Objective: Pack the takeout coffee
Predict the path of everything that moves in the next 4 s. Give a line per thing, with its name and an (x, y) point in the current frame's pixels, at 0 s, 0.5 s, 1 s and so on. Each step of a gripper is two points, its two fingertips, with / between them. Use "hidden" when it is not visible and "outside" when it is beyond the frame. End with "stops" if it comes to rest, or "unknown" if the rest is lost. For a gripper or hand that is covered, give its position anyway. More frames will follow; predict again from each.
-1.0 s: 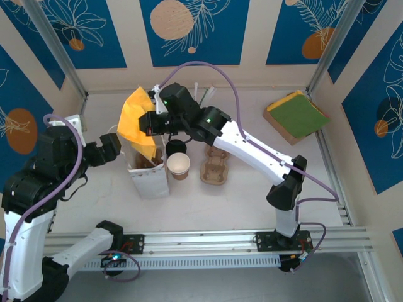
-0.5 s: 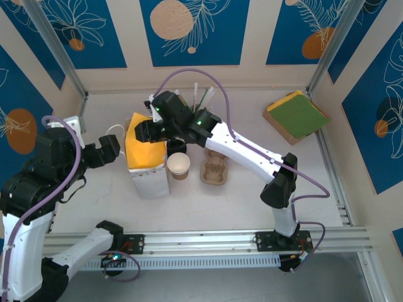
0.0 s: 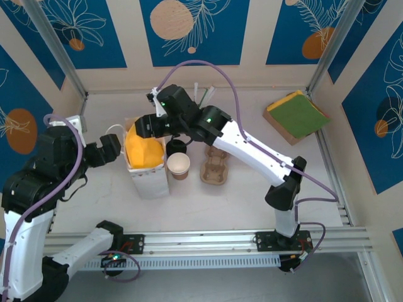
yellow napkin: (144, 147) (144, 147) (144, 147) (144, 147) (147, 149) (150, 151) (153, 152) (156, 153) (159, 154)
white paper bag: (147, 159) (147, 159) (147, 159) (147, 159) (150, 158) (153, 159) (155, 160) (159, 161) (161, 161)
stack of paper cups: (178, 166) (178, 166) (178, 166) (178, 166) (180, 166) (182, 166) (185, 166) (189, 167) (191, 167)
stack of black lids: (176, 149) (176, 149) (176, 149) (176, 149) (176, 149) (178, 149) (181, 149) (185, 148) (188, 148)
robot's left gripper: (85, 146)/(114, 139) (96, 133)/(125, 126) (83, 114)/(107, 101) (82, 159)/(102, 145) (94, 168)/(114, 159) (103, 147)/(124, 142) (111, 143)/(133, 142) (118, 143)/(139, 144) (118, 143)/(139, 143)
robot's right gripper: (138, 128)/(150, 125) (167, 112)/(190, 109) (238, 110)/(263, 115) (278, 138)/(300, 147) (268, 140)/(289, 145) (257, 138)/(278, 139) (254, 140)/(274, 139) stops

